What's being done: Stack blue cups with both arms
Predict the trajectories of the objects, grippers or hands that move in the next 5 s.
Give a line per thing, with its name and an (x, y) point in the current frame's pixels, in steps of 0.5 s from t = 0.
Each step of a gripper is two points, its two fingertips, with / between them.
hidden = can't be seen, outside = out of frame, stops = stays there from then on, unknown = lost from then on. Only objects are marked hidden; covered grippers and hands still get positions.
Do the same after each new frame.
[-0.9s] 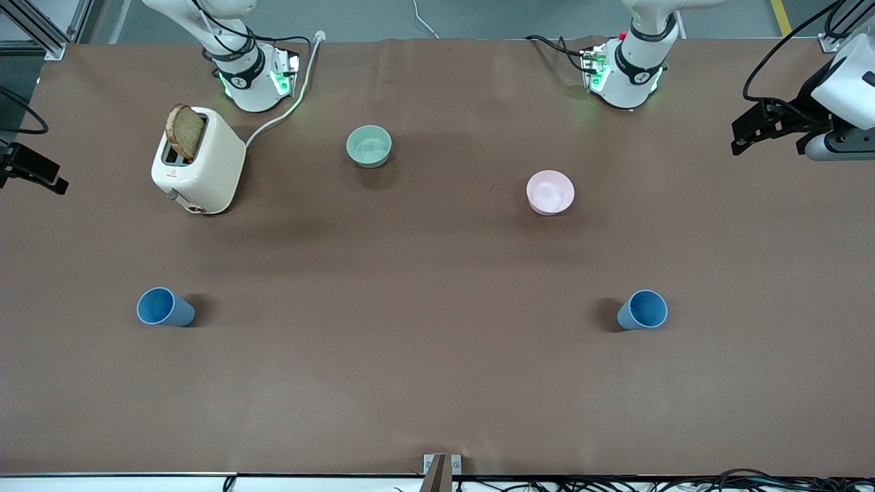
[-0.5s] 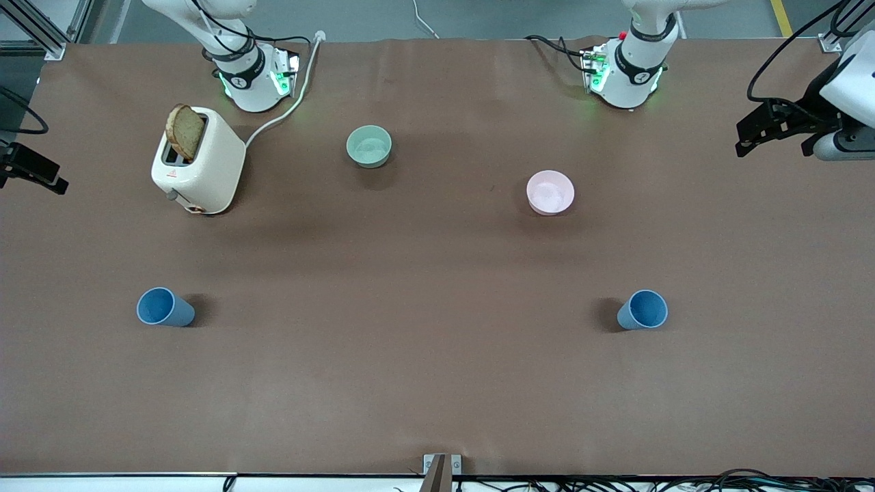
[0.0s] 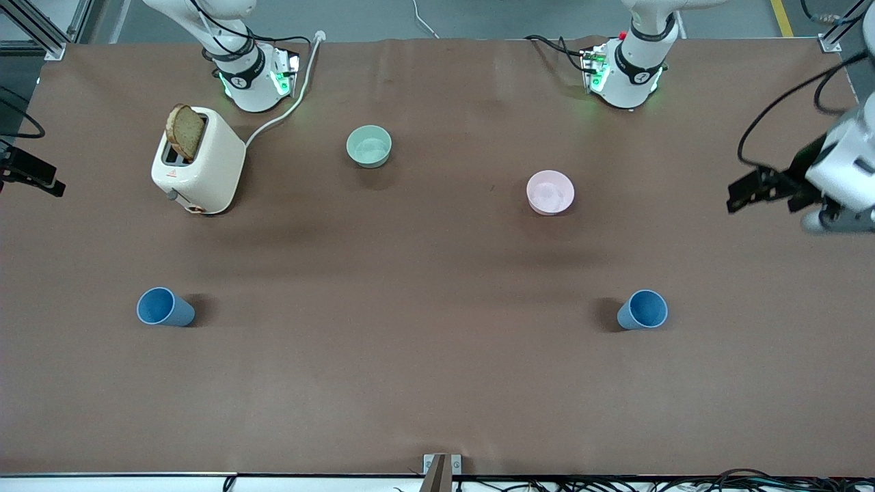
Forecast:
blue cup: (165, 307) (165, 307) (165, 307) (156, 306) (146, 304) (136, 302) (141, 270) (213, 251) (261, 252) (335, 254) (416, 255)
blue cup: (643, 310) (643, 310) (643, 310) (635, 312) (627, 315) (619, 317) (517, 288) (456, 265) (442, 257) stops
robot's left gripper: (731, 210)/(787, 209) (706, 292)/(753, 290) (674, 312)/(713, 310) (656, 315)/(683, 314) (659, 314)/(664, 314) (642, 317)/(644, 316) (529, 285)/(531, 284) (465, 259)/(467, 258) (450, 250)/(456, 247) (453, 264)/(482, 247) (541, 269)/(580, 248)
robot's right gripper: (3, 189)/(60, 192) (39, 256)/(88, 258) (95, 312)/(136, 312) (120, 311)/(156, 309) (142, 311)/(150, 311) (119, 305)/(121, 305) (119, 273)/(121, 273) (191, 247)/(193, 247) (243, 251)/(245, 251) (301, 251)/(303, 251) (405, 253)/(407, 253)

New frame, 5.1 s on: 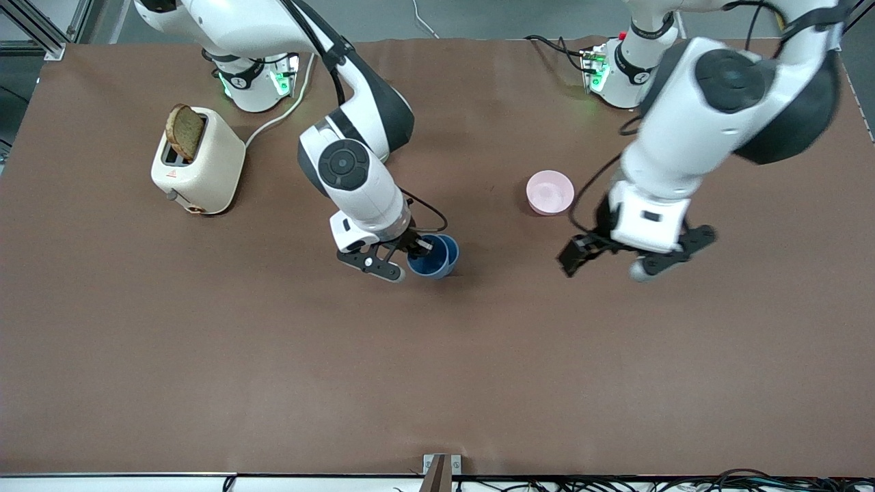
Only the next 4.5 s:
robot's left gripper: (568, 271)/(609, 250) (680, 227)/(733, 213) (752, 178)/(816, 169) (776, 168)/(839, 164) (743, 164)/(804, 165) (734, 165)/(793, 166) (731, 164)/(791, 166) (732, 164)/(792, 166) stops
robot's right gripper: (413, 253)/(414, 254) (419, 247)/(421, 248) (422, 232)/(423, 233) (422, 236)/(424, 237) (419, 237)/(428, 240) (384, 242)/(422, 252) (168, 227)/(214, 245) (27, 201)/(83, 211) (24, 189)/(81, 195) (21, 189)/(76, 194)

